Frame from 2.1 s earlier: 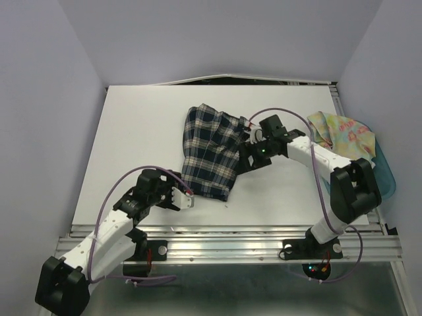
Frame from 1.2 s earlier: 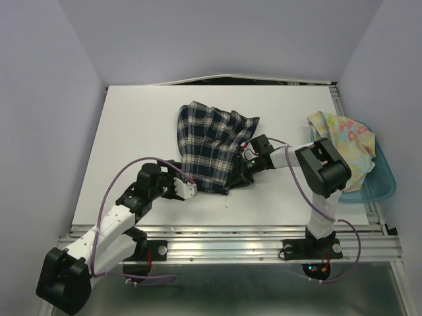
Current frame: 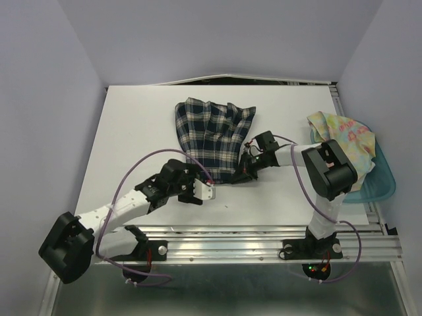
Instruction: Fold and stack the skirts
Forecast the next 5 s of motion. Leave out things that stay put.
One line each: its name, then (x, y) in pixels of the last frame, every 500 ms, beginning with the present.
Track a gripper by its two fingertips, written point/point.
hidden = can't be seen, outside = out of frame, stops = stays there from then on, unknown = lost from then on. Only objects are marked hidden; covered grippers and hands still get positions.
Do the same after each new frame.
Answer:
dark plaid skirt: (214, 138) (213, 135) (214, 134) (217, 137) (217, 148) (218, 156) (218, 159) (215, 165) (211, 171) (208, 176) (210, 179)
robot's left gripper: (196, 168)/(196, 190) (204, 169)/(207, 190) (204, 169)/(207, 184) (205, 173)/(205, 174) (203, 181)/(203, 182) (205, 185)/(205, 185) (207, 184)/(207, 185) (208, 174)/(208, 175) (207, 191)/(207, 191) (208, 174)/(209, 175) (204, 165)/(204, 166)
robot's right gripper: (230, 181)/(230, 182) (226, 173)/(226, 174) (226, 170)/(226, 170) (232, 169)/(238, 175) (240, 132)/(247, 134) (212, 140)/(217, 139) (211, 156)/(215, 154) (203, 183)/(207, 180) (202, 138)/(209, 134) (206, 161)/(207, 160) (207, 168)/(208, 168)

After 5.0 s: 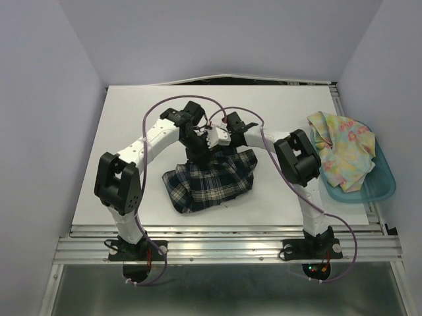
dark plaid skirt: (210, 179) (210, 182) (210, 179) (210, 177) (210, 177) (209, 168) (210, 159) (210, 158) (210, 158) (199, 140) (158, 116)
robot's left gripper: (204, 165)/(204, 166) (200, 170)/(200, 171) (201, 165)/(202, 168) (197, 142)/(202, 152) (194, 160)/(198, 165) (203, 173)/(205, 174) (182, 143)/(191, 145) (174, 115)/(195, 123) (199, 153)/(216, 159) (198, 147)/(215, 151) (141, 113)/(157, 116)
robot's right gripper: (207, 168)/(208, 168) (210, 159)/(216, 157) (242, 137)/(248, 134) (223, 169)/(226, 165) (220, 168)/(223, 166) (223, 163)/(227, 163) (219, 151)/(230, 151) (243, 125)/(259, 119) (267, 136)/(285, 134) (268, 137)/(287, 136) (267, 141)/(285, 139)

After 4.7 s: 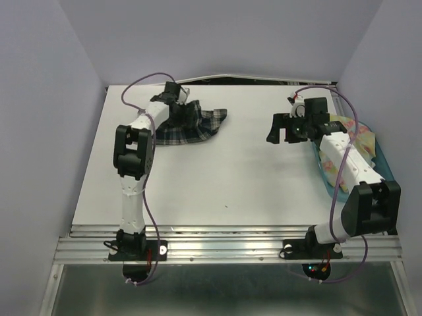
dark plaid skirt: (183, 124) (141, 111) stops
pastel floral skirt: (344, 149) (344, 149) (344, 149) (344, 149) (344, 149) (345, 147) (346, 123) (326, 86) (248, 127) (222, 154) (221, 157)
robot's left gripper: (175, 127)/(191, 129) (135, 112)/(152, 116) (126, 81)/(145, 88) (150, 76)/(172, 92) (162, 106)/(182, 119) (162, 106)/(182, 119) (160, 106)/(180, 117) (120, 90)/(143, 93) (121, 101)/(144, 107) (137, 142)/(154, 150) (187, 165)/(197, 181)
robot's right gripper: (268, 139)/(286, 138) (267, 141)/(285, 140) (272, 130)/(291, 128) (331, 116)/(355, 117) (335, 160)/(356, 161) (345, 162)/(345, 162) (382, 84)/(382, 84) (355, 20)/(355, 20) (253, 92)/(253, 92) (255, 128)/(255, 128) (255, 148)/(270, 147)

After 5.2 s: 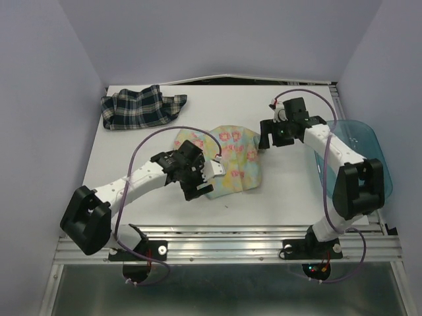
pastel floral skirt: (221, 157) (221, 157) (223, 157) (216, 178) (213, 181) (212, 180) (212, 180) (214, 183) (215, 184) (210, 181) (207, 170)
robot's left gripper: (193, 177)/(198, 196) (208, 182)/(204, 202) (216, 184)/(216, 184) (207, 143)/(207, 143) (195, 155)/(197, 157) (189, 141)/(196, 151) (188, 161)/(197, 171) (191, 147)/(202, 156) (206, 151)/(217, 160) (179, 145)/(190, 152) (169, 132)/(176, 138)
robot's right gripper: (259, 147)/(274, 145) (259, 173)/(272, 169) (263, 163)/(277, 159) (264, 145)/(278, 139) (261, 161)/(271, 157) (239, 160)/(249, 156) (239, 161)/(239, 161) (253, 181)/(253, 181) (255, 183)/(255, 183) (258, 179)/(258, 179) (263, 170)/(263, 170)

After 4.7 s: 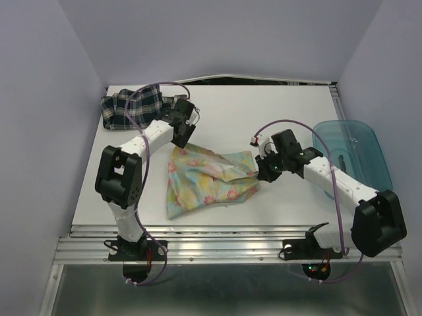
pastel floral skirt: (206, 178) (208, 164) (213, 137) (220, 113) (228, 140) (227, 142) (226, 150) (224, 158) (222, 162) (219, 172) (219, 181)
robot's left gripper: (167, 137)/(179, 144) (169, 140)/(171, 142) (173, 71)/(173, 71) (179, 129)/(188, 147) (192, 154)/(200, 168) (182, 153)/(192, 158) (183, 153)/(193, 157) (187, 140)/(196, 146) (179, 150)/(190, 156) (183, 153)/(193, 158) (193, 152)/(201, 158)
robot's right gripper: (259, 178)/(259, 178) (268, 157)/(268, 157) (269, 104)/(269, 104) (275, 146)/(292, 128) (271, 165)/(281, 154) (261, 168)/(267, 163) (239, 203)/(243, 196) (248, 155)/(254, 150) (265, 172)/(268, 169) (244, 214)/(246, 209) (240, 164)/(243, 160)

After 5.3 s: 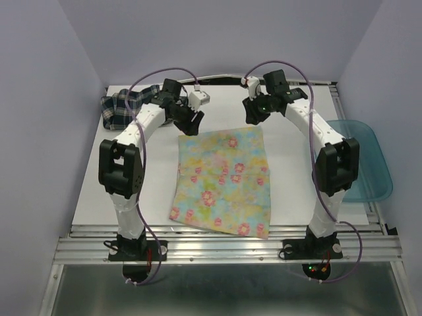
pastel floral skirt: (222, 183) (222, 183) (222, 183) (222, 183) (225, 181) (212, 167) stops
robot's left gripper: (191, 127)/(198, 135) (186, 122)/(193, 129) (182, 128)/(190, 134) (179, 132)/(185, 137) (184, 137)/(184, 137) (180, 116)/(180, 116) (179, 123)/(179, 123) (179, 123)/(179, 123) (179, 124)/(179, 124) stops
robot's right gripper: (246, 122)/(251, 118) (254, 121)/(259, 116) (254, 132)/(258, 127) (255, 132)/(258, 128) (257, 129)/(257, 129) (263, 105)/(266, 101) (251, 120)/(260, 110) (245, 121)/(252, 113) (245, 117)/(252, 111) (242, 115)/(248, 111) (245, 115)/(245, 115)

